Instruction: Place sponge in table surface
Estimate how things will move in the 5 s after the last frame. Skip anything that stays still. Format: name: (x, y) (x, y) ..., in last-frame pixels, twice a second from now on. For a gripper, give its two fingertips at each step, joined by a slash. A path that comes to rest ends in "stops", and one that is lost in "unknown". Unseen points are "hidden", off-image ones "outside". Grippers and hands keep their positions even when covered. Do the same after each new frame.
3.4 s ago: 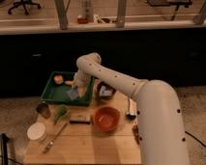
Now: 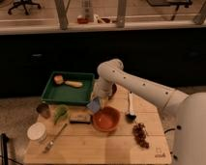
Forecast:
blue sponge: (94, 105) (92, 108) (88, 112) (86, 117) (83, 122) (80, 128) (79, 131) (79, 133) (79, 133) (79, 132) (81, 132)
robot's right gripper: (96, 105)/(95, 104) (94, 107)/(92, 106) (91, 112)/(89, 111) (87, 117)/(85, 116) (83, 122)/(82, 121) (80, 128)/(78, 127) (79, 131)/(77, 131) (79, 133)/(77, 133) (80, 134)/(76, 133) (86, 136)/(70, 130) (90, 135)/(68, 127)

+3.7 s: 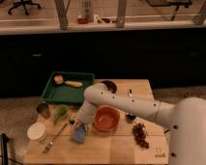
robot's right gripper: (79, 134)/(77, 133) (82, 135)/(74, 132) (89, 135)/(68, 128) (90, 134)/(68, 127) (90, 133)/(68, 126) (91, 133)/(69, 126) (91, 132)/(69, 125) (92, 131)/(70, 124) (92, 129)/(70, 122) stops

